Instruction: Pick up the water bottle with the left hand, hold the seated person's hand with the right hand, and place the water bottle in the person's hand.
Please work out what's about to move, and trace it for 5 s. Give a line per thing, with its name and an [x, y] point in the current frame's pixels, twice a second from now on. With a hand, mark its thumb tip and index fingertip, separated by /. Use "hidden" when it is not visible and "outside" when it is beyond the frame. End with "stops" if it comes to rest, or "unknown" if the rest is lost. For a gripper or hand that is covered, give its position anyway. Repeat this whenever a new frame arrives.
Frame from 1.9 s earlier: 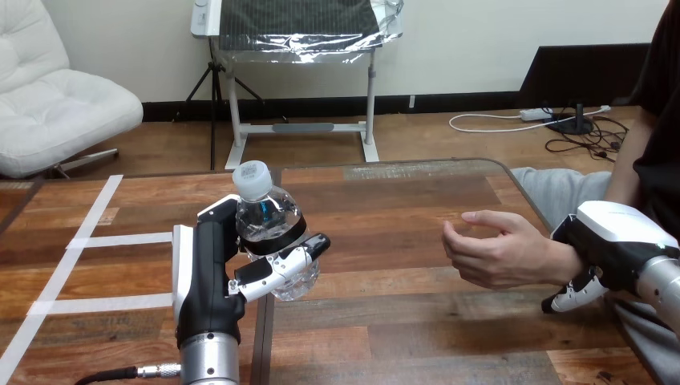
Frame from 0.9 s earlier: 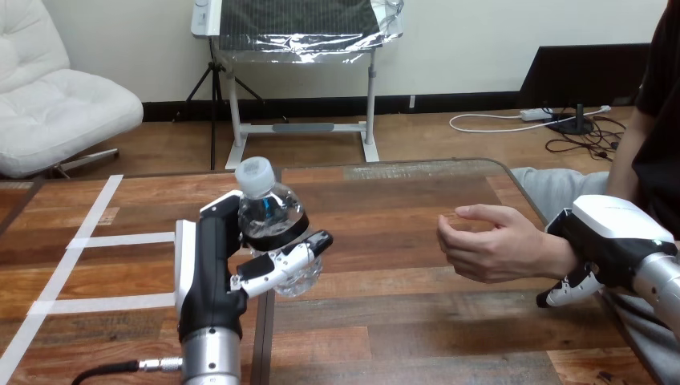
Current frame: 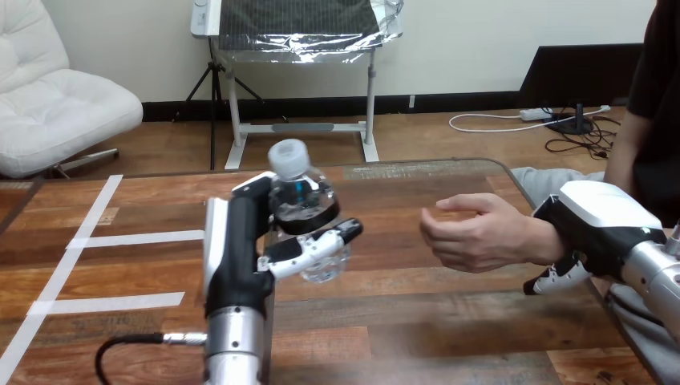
clear water bottle with black band: [308, 213] [331, 199] [363, 184] [363, 186] [366, 189] [376, 193] [390, 197] [402, 201] [408, 203] stops
left robot hand: [359, 225]/[300, 180] [384, 215]/[324, 164] [417, 204]/[357, 147] [417, 206]/[357, 149] [420, 209]/[360, 153] [430, 214]/[371, 156] [442, 220]/[385, 161] [455, 225]/[396, 165] [462, 229]/[403, 168] stops
right robot hand: [526, 288]/[534, 235] [520, 284]/[528, 231] [514, 281]/[523, 225] [509, 278]/[518, 222] [504, 277]/[513, 220] [500, 277]/[508, 219] [496, 278]/[504, 218] [493, 280]/[499, 219] [490, 283]/[496, 221] stops
person's hand: [437, 204]/[423, 211] [427, 212]/[408, 231] [422, 210]/[389, 265] [418, 205]/[383, 269] [412, 202]/[377, 273] [410, 201]/[373, 281] [412, 200]/[371, 289] [419, 202]/[377, 297] [423, 205]/[385, 294] [421, 208]/[379, 280] [421, 210]/[383, 276]

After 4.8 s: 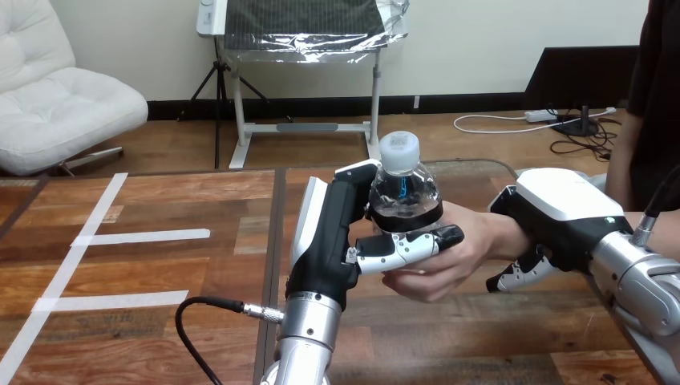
clear water bottle with black band: [407, 208] [407, 208] [407, 208] [408, 208] [409, 208] [411, 211] [413, 215] [413, 215] [417, 216] [419, 214] [423, 213]
left robot hand: [460, 233]/[403, 173] [461, 232]/[403, 173] [462, 232]/[404, 173] [463, 232]/[404, 173] [464, 232]/[405, 173] [465, 234]/[404, 167] [467, 235]/[400, 146] [472, 231]/[394, 128] [477, 225]/[392, 125] [480, 222]/[391, 122] [483, 221]/[393, 121]
right robot hand: [489, 285]/[495, 223] [489, 285]/[495, 223] [489, 285]/[495, 223] [489, 285]/[496, 223] [490, 285]/[496, 223] [495, 286]/[497, 222] [503, 286]/[498, 218] [504, 286]/[492, 212] [504, 287]/[483, 204] [505, 288]/[476, 197] [506, 287]/[476, 192]
person's hand: [421, 210]/[382, 277] [421, 210]/[384, 275] [421, 211]/[386, 274] [421, 210]/[386, 274] [422, 210]/[386, 274] [422, 210]/[388, 274] [421, 212]/[390, 273] [422, 214]/[390, 274] [424, 216]/[392, 276] [426, 216]/[394, 275] [428, 218]/[397, 273]

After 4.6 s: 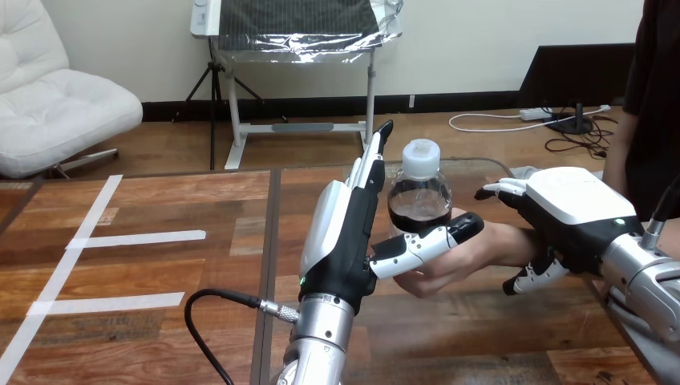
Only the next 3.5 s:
clear water bottle with black band: [420, 213] [423, 213] [431, 218] [436, 226] [437, 228] [439, 221] [446, 214] [462, 212]
left robot hand: [480, 221]/[391, 121] [483, 221]/[393, 120] [485, 221]/[394, 120] [485, 218]/[393, 116] [477, 206]/[384, 102] [438, 187]/[353, 91] [376, 176]/[313, 97] [335, 175]/[284, 102]
right robot hand: [506, 288]/[476, 196] [506, 287]/[476, 191] [504, 284]/[475, 186] [501, 268]/[481, 167] [487, 239]/[483, 131] [468, 201]/[485, 97] [470, 159]/[492, 74] [480, 143]/[495, 67]
person's hand: [426, 216]/[394, 274] [429, 219]/[398, 273] [435, 224]/[404, 272] [441, 230]/[409, 270] [443, 232]/[412, 267] [445, 227]/[414, 260] [453, 222]/[422, 249] [467, 220]/[437, 244]

